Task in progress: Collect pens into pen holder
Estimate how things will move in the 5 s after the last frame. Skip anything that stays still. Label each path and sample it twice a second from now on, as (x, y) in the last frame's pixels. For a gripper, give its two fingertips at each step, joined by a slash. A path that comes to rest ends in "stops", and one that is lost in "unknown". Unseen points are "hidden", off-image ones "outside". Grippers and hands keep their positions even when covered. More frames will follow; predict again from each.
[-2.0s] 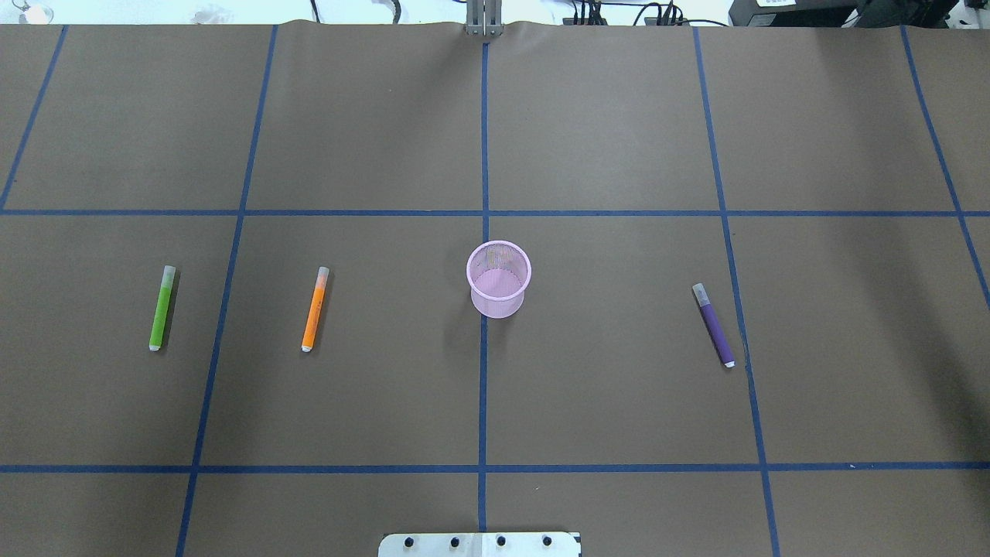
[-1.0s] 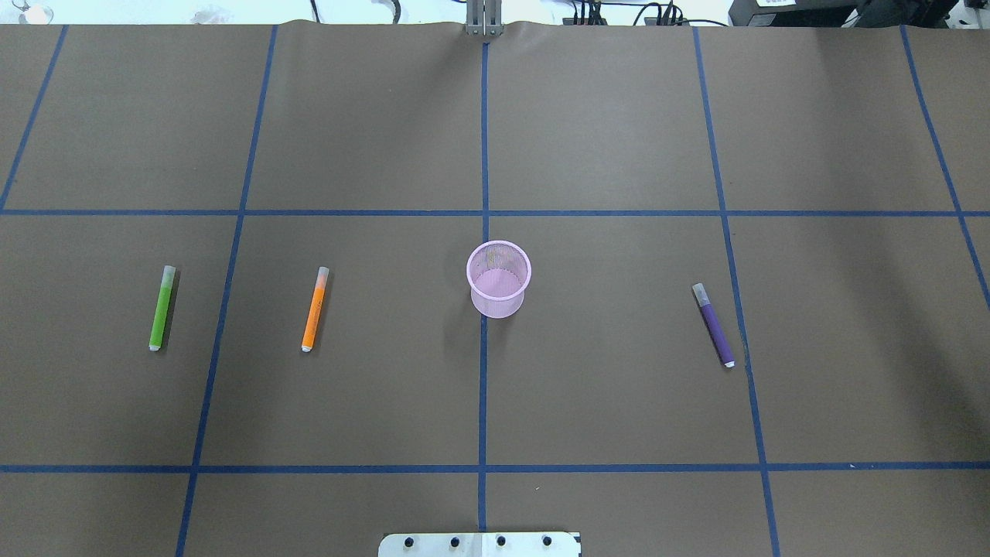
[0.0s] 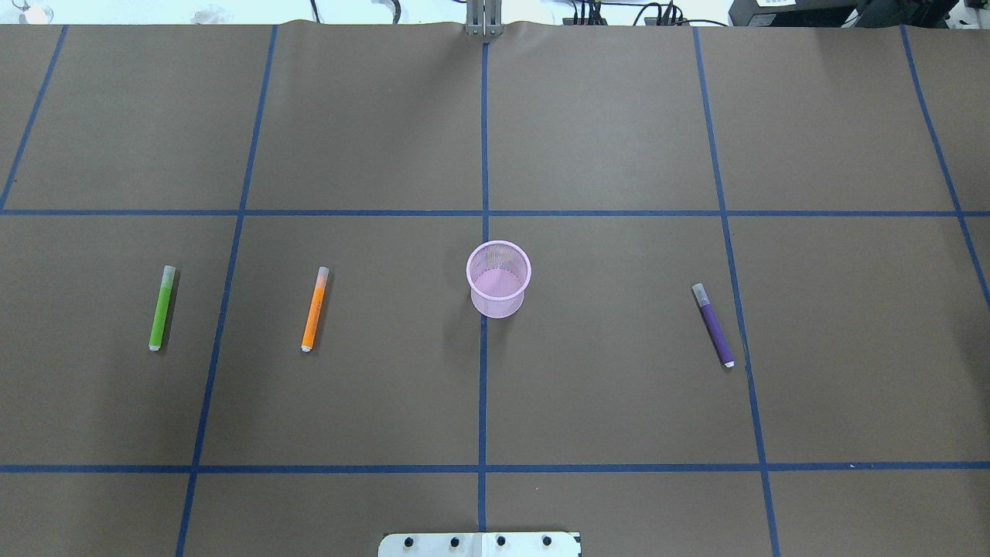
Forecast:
yellow pen: hidden hidden hidden hidden hidden hidden hidden hidden (939, 202) (771, 166) (607, 196)
robot's right gripper: outside outside outside outside outside outside outside outside (891, 157)/(899, 154) (751, 114)/(759, 113) (589, 181)/(600, 178)

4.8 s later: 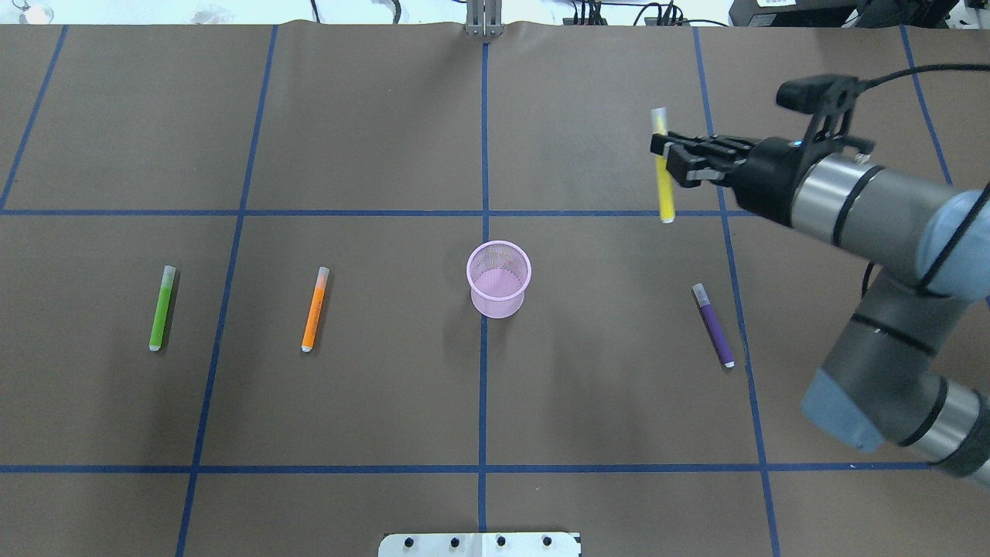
yellow pen: (664, 166) (554, 220) (515, 216) (501, 249) (497, 268) stops
robot's left gripper: outside outside outside outside outside outside outside (35, 233)/(92, 237) (113, 264)/(169, 269) (139, 272)/(182, 277) (152, 277)/(180, 281)
robot's right gripper: (652, 142)/(661, 140) (538, 198)/(549, 195) (501, 191)/(512, 188) (489, 223)/(500, 220) (465, 237)/(509, 230) (469, 191)/(534, 183) (583, 136)/(649, 134) (738, 87)/(803, 76) (821, 90)/(883, 77) stops

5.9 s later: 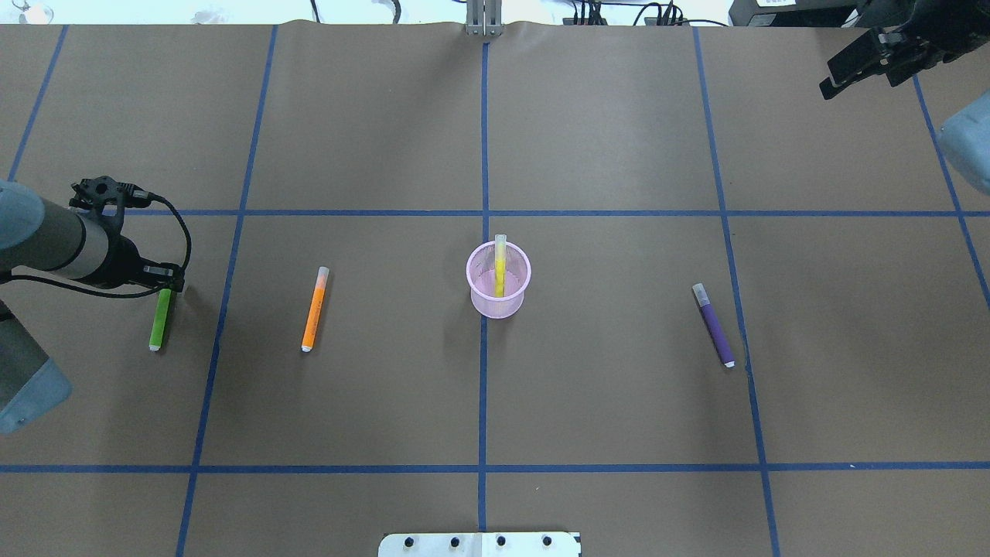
green pen: (162, 308) (162, 308) (160, 307) (162, 299) (241, 232) (335, 207) (420, 219) (482, 234) (504, 262) (507, 283) (507, 285)
robot's left gripper: (154, 283)/(180, 286) (155, 285)/(178, 288) (160, 284)/(171, 286) (169, 269)/(178, 270) (248, 183)/(257, 186) (341, 166)/(349, 171) (463, 199)/(472, 204) (499, 214)/(508, 219) (506, 219)/(516, 224) (485, 214)/(534, 243) (491, 204)/(545, 238)

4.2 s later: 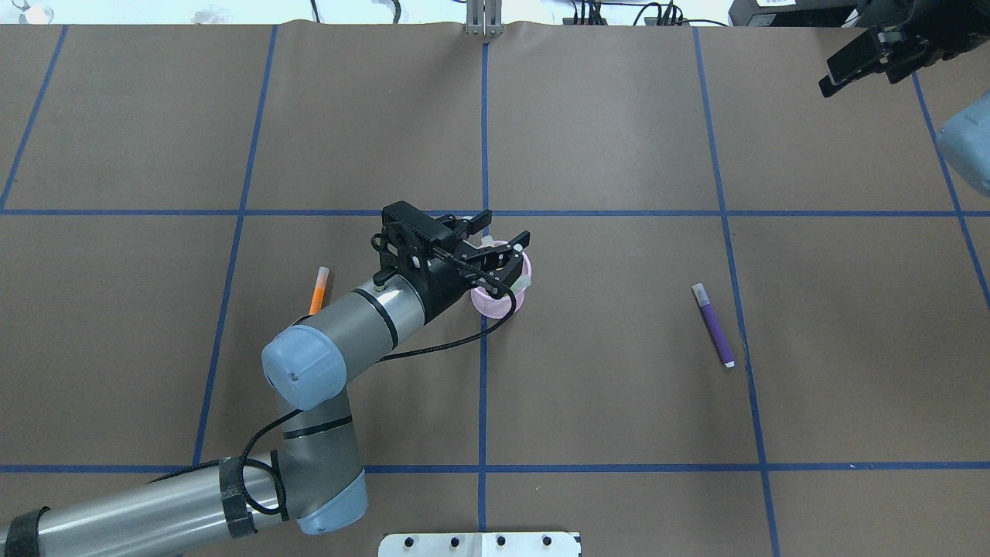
robot's left gripper: (495, 217)/(525, 234) (494, 212)/(546, 244) (463, 188)/(520, 221) (340, 185)/(403, 212) (280, 205)/(343, 229) stops
robot's right gripper: (825, 91)/(887, 77) (824, 90)/(887, 77) (790, 98)/(854, 91) (688, 161)/(750, 159) (685, 253)/(743, 244) (681, 309)/(734, 298) (681, 318)/(714, 310) (686, 314)/(713, 308) (692, 312)/(717, 306) stops

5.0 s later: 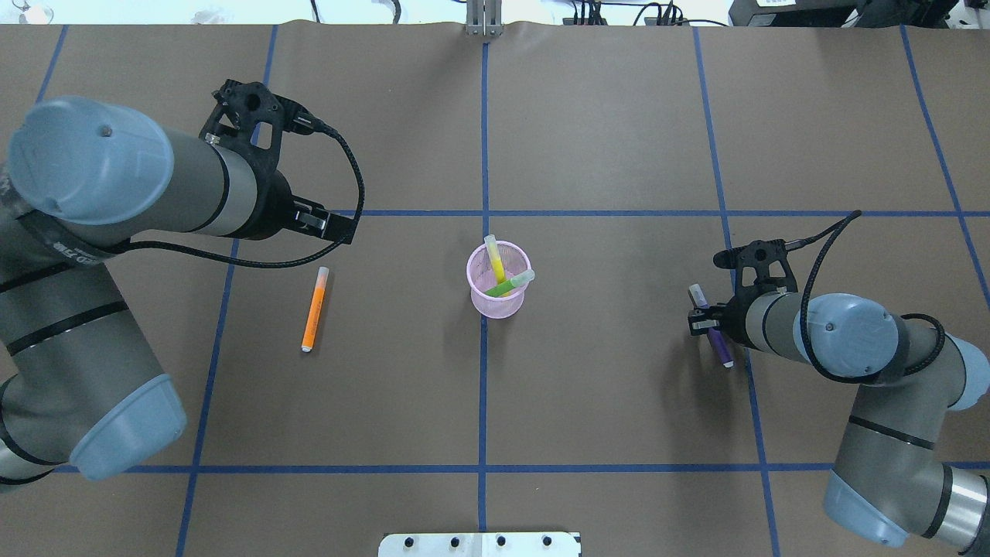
purple pen: (712, 325) (697, 312) (623, 236) (548, 206) (521, 212) (503, 226) (499, 248) hidden (504, 278) stops
robot's left gripper: (282, 203)/(346, 228) (282, 203)/(346, 228) (282, 204)/(346, 228) (282, 205)/(346, 229) (283, 207)/(346, 231) (283, 207)/(346, 231) (284, 207)/(347, 231) (284, 207)/(347, 231) (283, 212)/(346, 234) (287, 244)/(349, 256) (289, 258)/(347, 267)
robot's right gripper: (700, 311)/(713, 309) (687, 299)/(696, 297) (615, 218)/(626, 218) (543, 186)/(554, 187) (512, 181)/(523, 182) (498, 208)/(509, 208) (496, 226)/(508, 227) (473, 226)/(523, 229) (478, 193)/(540, 198) (560, 156)/(624, 162) (620, 138)/(684, 139)

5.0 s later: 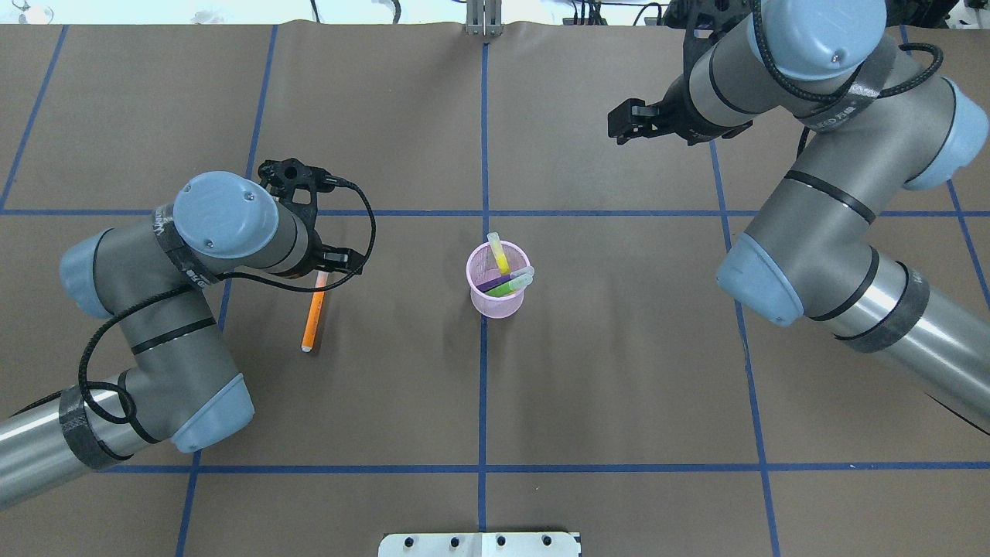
orange pen: (316, 309) (316, 309) (316, 309) (316, 309) (316, 309) (318, 307) (344, 284) (371, 261) (425, 227) (477, 224) (490, 253)
robot's left gripper: (290, 259)/(347, 268) (298, 283)/(349, 292) (305, 291)/(344, 298) (309, 293)/(338, 299) (310, 295)/(334, 299) (308, 296)/(331, 300) (317, 296)/(327, 298) (354, 255)/(364, 259) (426, 209)/(435, 215) (487, 208)/(495, 214) (493, 213)/(501, 219)

